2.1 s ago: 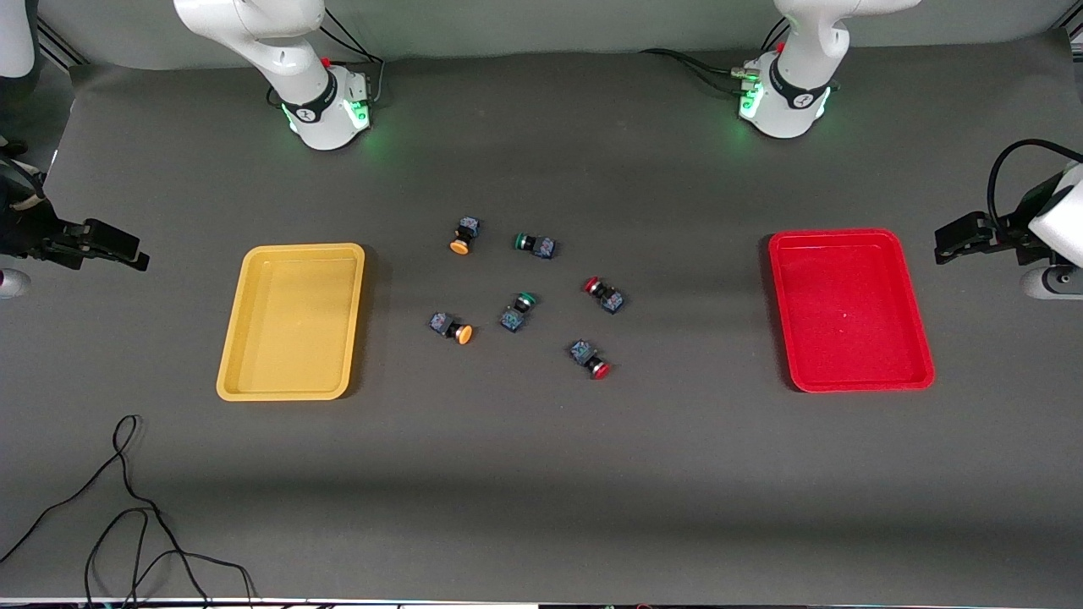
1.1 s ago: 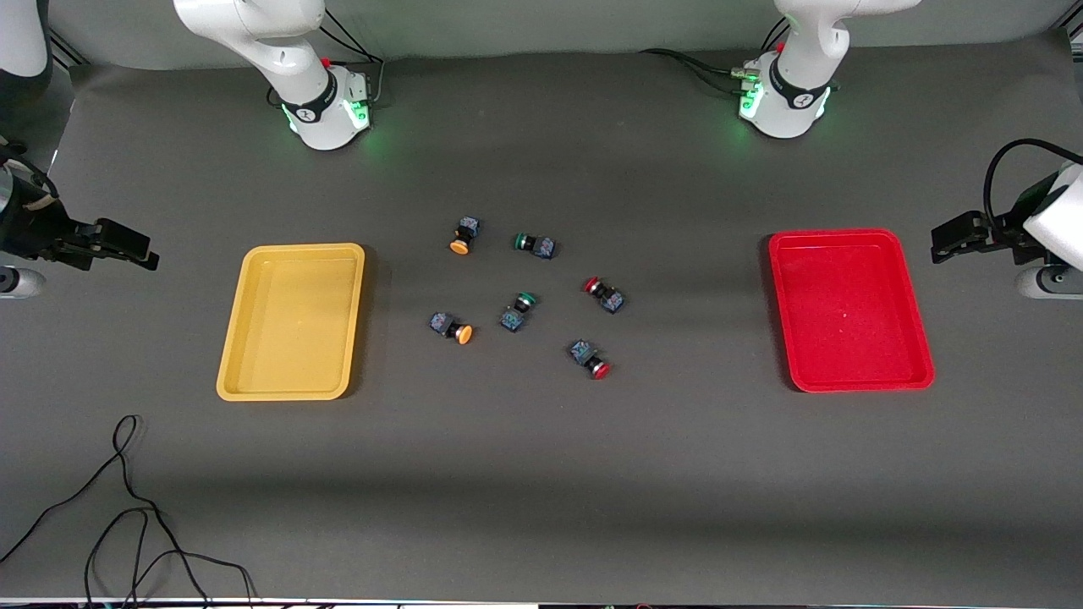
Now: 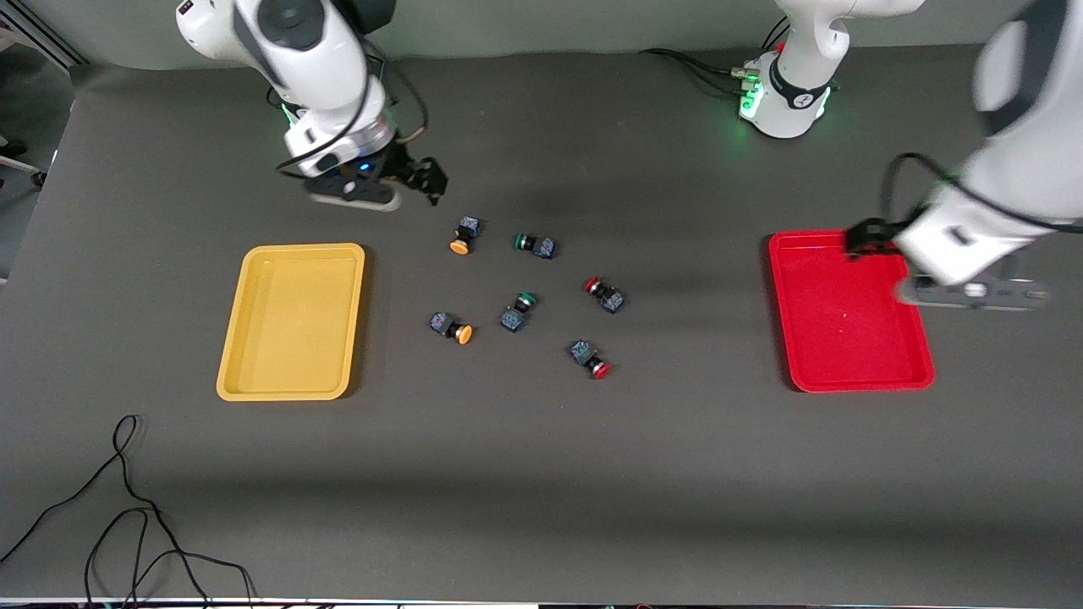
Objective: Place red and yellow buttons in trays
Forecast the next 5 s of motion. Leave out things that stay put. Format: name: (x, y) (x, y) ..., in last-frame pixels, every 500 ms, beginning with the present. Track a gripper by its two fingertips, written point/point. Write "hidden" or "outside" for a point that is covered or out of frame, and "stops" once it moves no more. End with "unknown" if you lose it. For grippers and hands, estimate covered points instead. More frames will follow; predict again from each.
yellow push button: (464, 235) (464, 235) (464, 235) (464, 235) (464, 237) (435, 233) (406, 229) (370, 229) (269, 270) (213, 301) (249, 310)
red push button: (604, 294) (604, 294) (604, 294) (604, 295) (603, 300) (687, 305) (770, 310) (844, 313) (823, 294) (811, 283) (818, 288)
robot's left gripper: (851, 256)/(921, 259) (677, 282)/(730, 266) (605, 310)/(644, 284) (592, 318)/(624, 292) (594, 309)/(612, 296) (641, 306)/(659, 295) (802, 318)/(826, 314) (835, 318)/(857, 317) (805, 301)/(826, 302) (808, 290)/(831, 291) (822, 286)/(870, 289)
robot's right gripper: (383, 194)/(434, 201) (421, 178)/(469, 187) (427, 209)/(468, 219) (436, 234)/(474, 245) (446, 241)/(471, 248) (455, 244)/(468, 247) (436, 222)/(452, 225) (354, 242)/(374, 242) (197, 293)/(216, 291) (214, 314)/(231, 313) (249, 323)/(264, 321)

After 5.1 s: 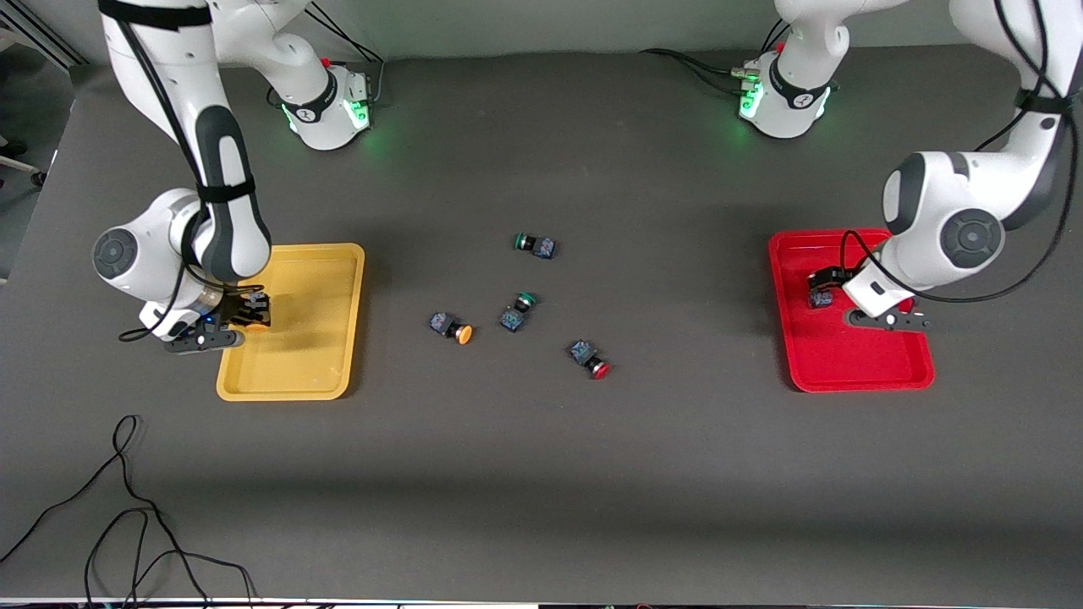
yellow push button: (452, 328) (452, 328) (452, 328) (452, 328) (452, 328) (452, 328) (454, 328) (456, 324) (457, 319) (405, 311) (346, 306)
red push button: (589, 359) (589, 359) (589, 359) (589, 359) (589, 358) (596, 354) (716, 349) (804, 339) (857, 324) (865, 314) (868, 304)
robot's left gripper: (824, 286)/(873, 289) (786, 307)/(843, 313) (664, 366)/(716, 369) (586, 377)/(629, 363) (584, 377)/(622, 357) (587, 364)/(600, 357) (699, 363)/(716, 358) (839, 352)/(856, 350) (853, 334)/(869, 336) (864, 319)/(880, 321) (861, 311)/(897, 314)
robot's right gripper: (250, 324)/(265, 322) (240, 334)/(271, 330) (192, 340)/(240, 330) (250, 337)/(301, 330) (380, 330)/(427, 312) (408, 348)/(444, 315) (437, 345)/(468, 314) (446, 344)/(468, 324) (453, 334)/(465, 324) (419, 313)/(437, 307) (327, 314)/(346, 313)

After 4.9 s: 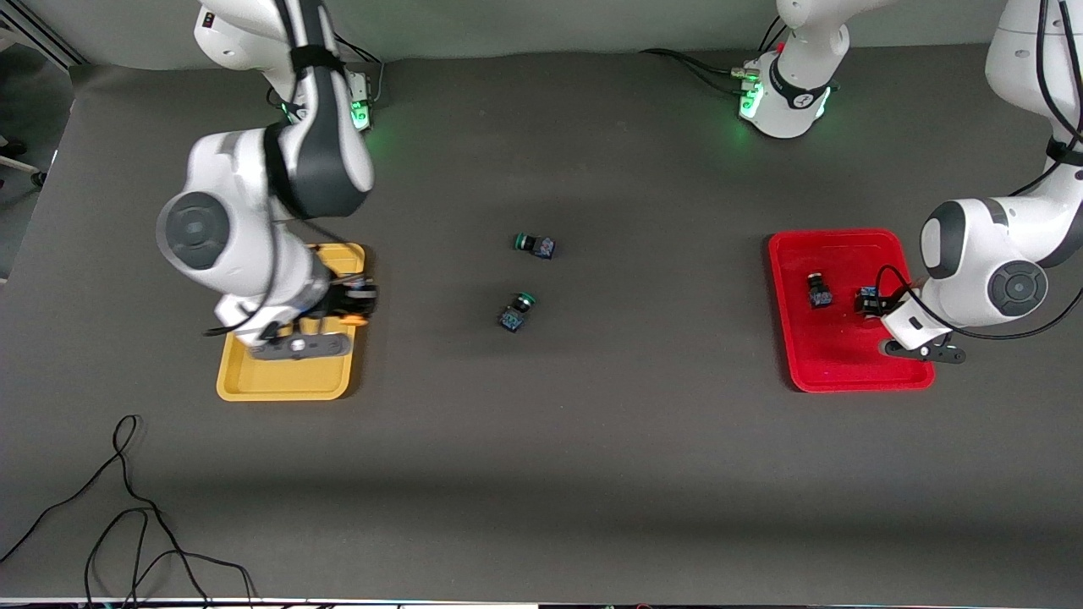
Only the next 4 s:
yellow push button: (357, 304) (278, 314) (309, 315) (316, 320) stops
robot's left gripper: (862, 310)/(893, 313) (891, 303)/(949, 309) (939, 301)/(1013, 308) (942, 305)/(1018, 313) (928, 267)/(1005, 275) (931, 240)/(1007, 247) (932, 222)/(1008, 227) stops
robot's right gripper: (343, 314)/(362, 312) (271, 326)/(287, 325) (307, 327)/(321, 325) (294, 335)/(333, 331) (273, 321)/(323, 315) (236, 308)/(293, 300) (168, 296)/(224, 287) (114, 273)/(171, 265) (97, 266)/(156, 260)

